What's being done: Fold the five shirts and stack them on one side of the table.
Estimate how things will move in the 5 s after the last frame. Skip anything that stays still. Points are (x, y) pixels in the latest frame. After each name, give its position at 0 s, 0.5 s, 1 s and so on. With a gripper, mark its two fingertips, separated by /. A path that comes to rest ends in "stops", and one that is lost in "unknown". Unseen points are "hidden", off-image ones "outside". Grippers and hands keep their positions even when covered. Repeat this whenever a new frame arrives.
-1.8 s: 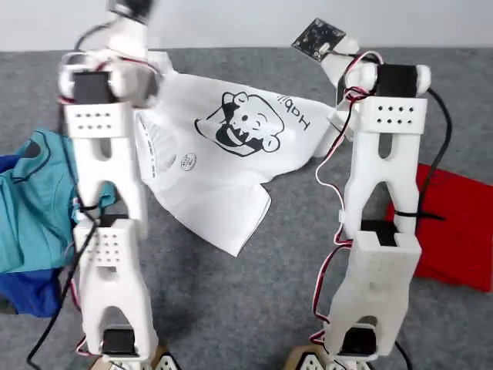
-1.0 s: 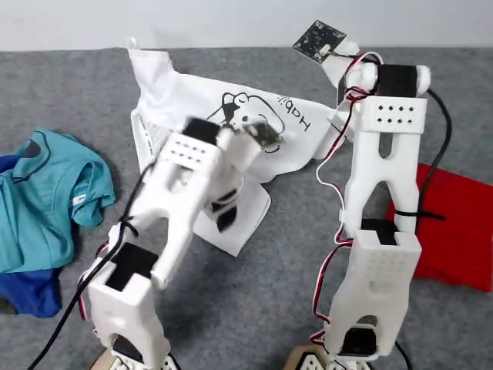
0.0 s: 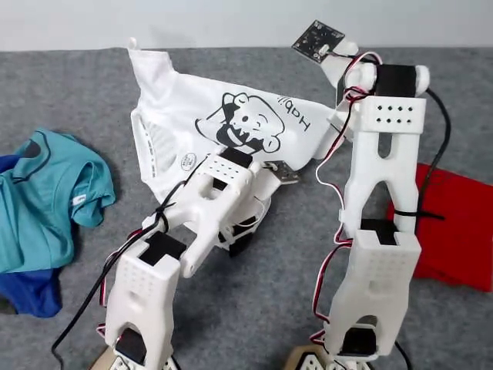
white T-shirt with cartoon print: (224, 146) (233, 134) (243, 123) (216, 156) (209, 192) (205, 214) (205, 214) (205, 214) (205, 214) (191, 182) (179, 189)
left gripper: (232, 255)/(226, 247) (144, 143)/(137, 140) (55, 31)/(48, 32) (51, 61)/(39, 56) (73, 130)/(65, 127) (88, 172)/(81, 170) (91, 173)/(84, 171) (92, 175)/(85, 173) (93, 177)/(86, 175) (69, 140)/(61, 139) (55, 136)/(46, 135)
right gripper: (348, 140)/(354, 136) (367, 109)/(374, 104) (387, 77)/(394, 71) (367, 106)/(376, 99) (329, 151)/(341, 144) (300, 184)/(314, 175) (287, 195)/(301, 182) (287, 190)/(298, 180) (287, 184)/(295, 178) (291, 138)/(298, 133) (277, 179)/(289, 163)

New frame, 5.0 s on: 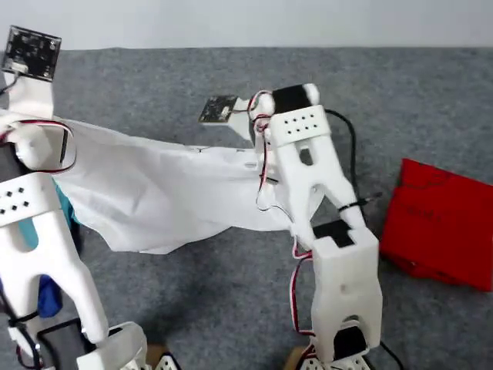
white T-shirt with cartoon print: (179, 189) (176, 184) (195, 138) (199, 143) (205, 180) (210, 199) (214, 213) (224, 198) (233, 183) (231, 212) (230, 222)
left gripper: (55, 136)/(46, 135) (55, 137)/(46, 136) (32, 76)/(22, 75) (37, 32)/(25, 29) outside outside (99, 40)/(82, 38) (115, 44)/(101, 41) (131, 48)/(119, 45) (129, 122)/(121, 118) (137, 213)/(129, 207)
right gripper: (277, 179)/(289, 163) (276, 128)/(282, 122) (355, 57)/(365, 51) (419, 62)/(434, 51) (449, 121)/(463, 102) (423, 136)/(434, 122) (383, 140)/(391, 135) (368, 109)/(376, 103) (353, 77)/(361, 71) (350, 137)/(357, 132) (350, 187)/(357, 183)

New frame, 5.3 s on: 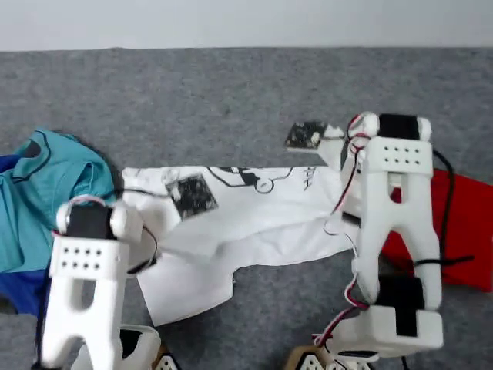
left gripper: (134, 264)/(127, 259) (137, 284)/(130, 279) (146, 298)/(134, 286) (137, 273)/(123, 260) (127, 249)/(112, 234) (127, 220)/(113, 206) (130, 206)/(117, 195) (124, 198)/(112, 190) (146, 189)/(131, 184) (145, 171)/(130, 169) (141, 162)/(126, 162)
right gripper: (354, 220)/(360, 216) (357, 239)/(364, 234) (352, 251)/(367, 242) (352, 229)/(368, 220) (353, 206)/(369, 197) (332, 198)/(349, 189) (316, 179)/(334, 174) (320, 159)/(337, 156) (328, 186)/(343, 178) (329, 172)/(344, 169) (339, 166)/(354, 165)

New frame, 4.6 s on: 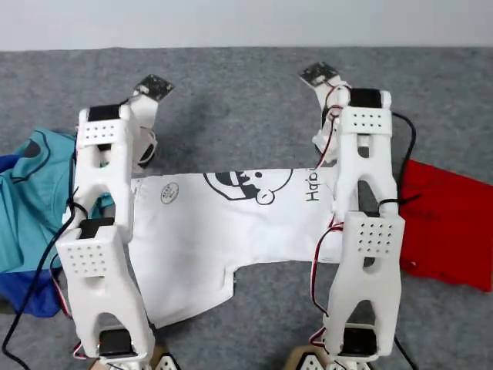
left gripper: (143, 167)/(128, 166) (140, 161)/(125, 161) (137, 155)/(122, 157) (139, 162)/(124, 163) (151, 189)/(135, 184) (162, 217)/(145, 206) outside outside outside outside outside
right gripper: (329, 166)/(344, 165) (341, 166)/(356, 165) (354, 166)/(369, 166) (360, 172)/(375, 170) (357, 185)/(373, 182) (354, 199)/(371, 193) (250, 266)/(265, 253) (203, 318)/(210, 302) (203, 331)/(207, 310) (192, 328)/(194, 320) (193, 281)/(195, 273)

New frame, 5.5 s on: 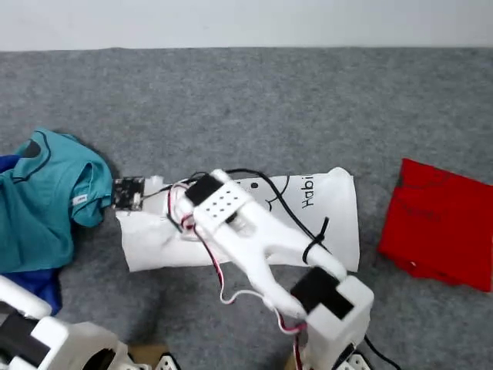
white T-shirt with cartoon print: (239, 224) (239, 224) (240, 223) (240, 222) (241, 221) (241, 221) (241, 221) (241, 221) (241, 221) (245, 220) (252, 219)
right gripper: (193, 234)/(196, 226) (197, 225)/(206, 210) (189, 231)/(197, 215) (180, 236)/(188, 220) (172, 242)/(179, 225) (176, 217)/(190, 203) (273, 185)/(291, 177) (334, 196)/(357, 193) (331, 217)/(360, 210) (337, 220)/(360, 214) (349, 213)/(359, 210)

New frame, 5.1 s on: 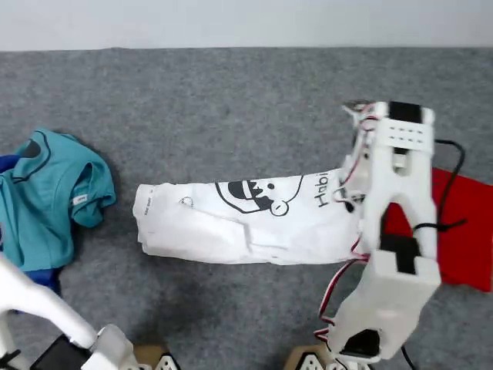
white T-shirt with cartoon print: (253, 219) (226, 220) (200, 220) (198, 218) stops
left gripper: outside outside outside outside outside outside (8, 243)/(0, 237) (61, 236)/(48, 228) (149, 225)/(129, 214) (157, 235)/(136, 220) (159, 244)/(138, 230)
right gripper: (351, 211)/(359, 209) (259, 215)/(267, 209) (176, 221)/(182, 215) (193, 218)/(202, 210) (211, 215)/(222, 205) (205, 238)/(216, 227) (197, 230)/(210, 218) (216, 212)/(232, 199) (248, 207)/(264, 196) (250, 210)/(266, 198) (251, 210)/(267, 198)

